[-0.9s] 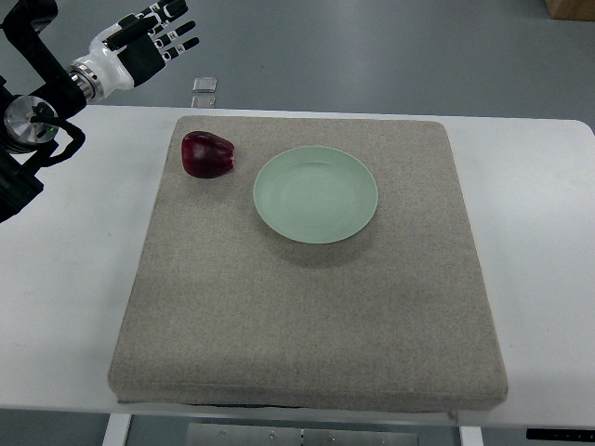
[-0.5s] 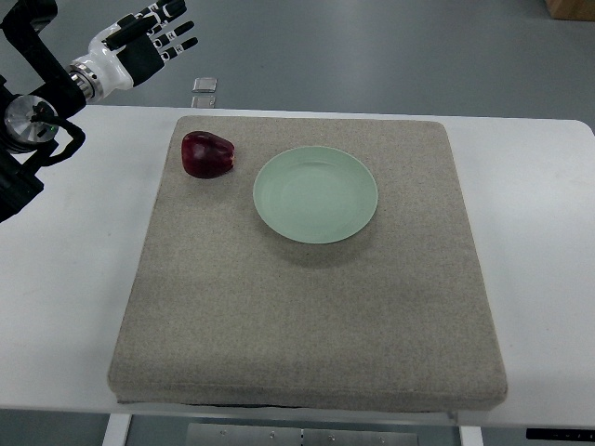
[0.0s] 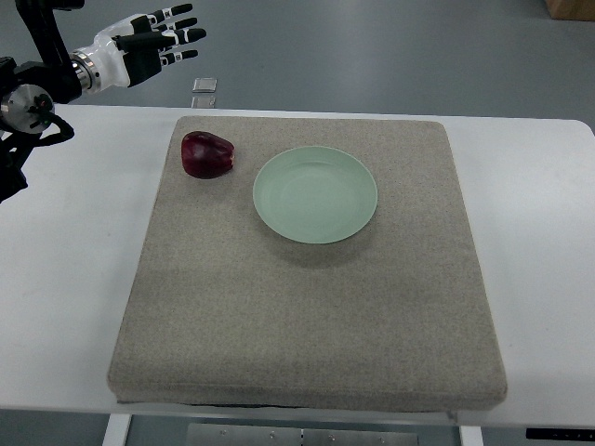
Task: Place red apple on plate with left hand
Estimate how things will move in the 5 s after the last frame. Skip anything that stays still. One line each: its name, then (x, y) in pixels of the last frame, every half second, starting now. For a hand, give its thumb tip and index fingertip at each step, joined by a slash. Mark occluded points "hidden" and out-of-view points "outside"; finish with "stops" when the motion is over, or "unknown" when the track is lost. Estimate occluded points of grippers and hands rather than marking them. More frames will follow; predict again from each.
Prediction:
dark red apple: (207, 154) (207, 154) (207, 154) (207, 154) (207, 155) (206, 146) (214, 94) (269, 90) (303, 138) (299, 174) (296, 177)
black and white robot hand: (204, 33)/(191, 7) (200, 99)/(212, 40) (193, 149)/(219, 83) (195, 176)/(227, 117) (195, 184)/(228, 129) (198, 174)/(228, 131) (210, 124)/(237, 77) (262, 122)/(296, 74) (293, 169)/(330, 124) (289, 201)/(324, 160) (287, 201)/(322, 153)

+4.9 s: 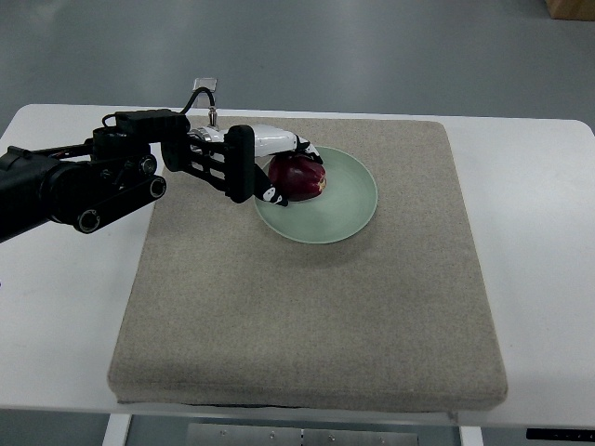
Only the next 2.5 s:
black and white robot hand: (286, 203)/(322, 162) (288, 189)/(324, 118) (238, 103)/(249, 53) (179, 39)/(181, 7) (129, 54)/(158, 24) (135, 64)/(165, 35)

